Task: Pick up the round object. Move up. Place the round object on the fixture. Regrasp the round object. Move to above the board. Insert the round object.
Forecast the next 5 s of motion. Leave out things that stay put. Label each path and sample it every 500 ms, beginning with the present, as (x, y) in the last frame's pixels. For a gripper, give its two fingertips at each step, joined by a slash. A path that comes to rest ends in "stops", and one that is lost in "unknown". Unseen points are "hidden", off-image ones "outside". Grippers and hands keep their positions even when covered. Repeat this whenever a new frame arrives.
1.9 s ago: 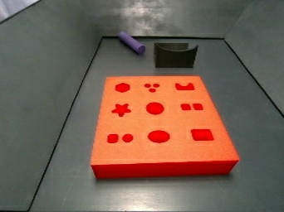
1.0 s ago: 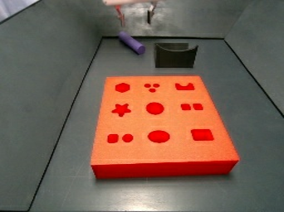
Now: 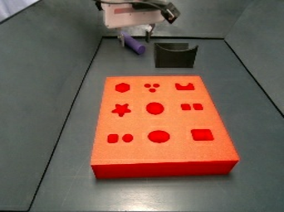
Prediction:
purple cylinder: (132, 43) (131, 43) (131, 44) (132, 44) (133, 41) (133, 29) (133, 17) (134, 4) (145, 10) (155, 17) (174, 4)
gripper: (147, 43)/(126, 46) (146, 49)/(125, 53) (140, 50)/(130, 52) (141, 50)/(131, 52) (142, 47)/(133, 48) (142, 35)/(132, 37) (142, 22)/(132, 23) (142, 5)/(131, 7) (147, 5)/(135, 6) (164, 25)/(151, 27) (184, 10)/(170, 12)

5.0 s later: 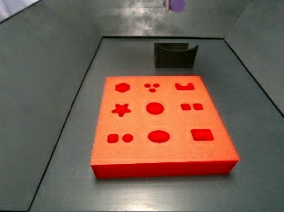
purple cylinder: (174, 4) (179, 7) (177, 10) (177, 13) (177, 26) (176, 38) (176, 43) stops
gripper: (184, 10)/(170, 12) (190, 9)/(175, 10) (190, 9)/(175, 9) (190, 9)/(175, 8) (188, 27)/(174, 26) (185, 46)/(172, 45) (197, 36)/(167, 36) (202, 11)/(169, 10) outside outside outside

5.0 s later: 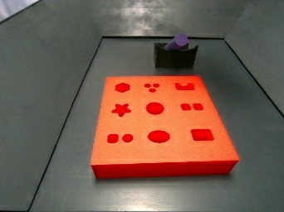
purple cylinder: (176, 43) (176, 43) (176, 43) (176, 43) (176, 43) (176, 43) (176, 43) (177, 43) (181, 21) (183, 5) (175, 0)
gripper: outside outside outside outside outside (200, 10)/(169, 10) (196, 33)/(167, 33) (186, 46)/(174, 46) (189, 25)/(175, 27) outside outside

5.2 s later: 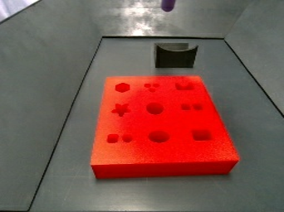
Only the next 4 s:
purple cylinder: (170, 0) (149, 0) (143, 0) (142, 6) (147, 37) (153, 58) (156, 69) (160, 80) (160, 95)
gripper: outside outside outside outside (164, 24)/(139, 21) (171, 54)/(147, 51) (172, 60)/(148, 58) (176, 69)/(153, 67) (172, 87)/(151, 85)

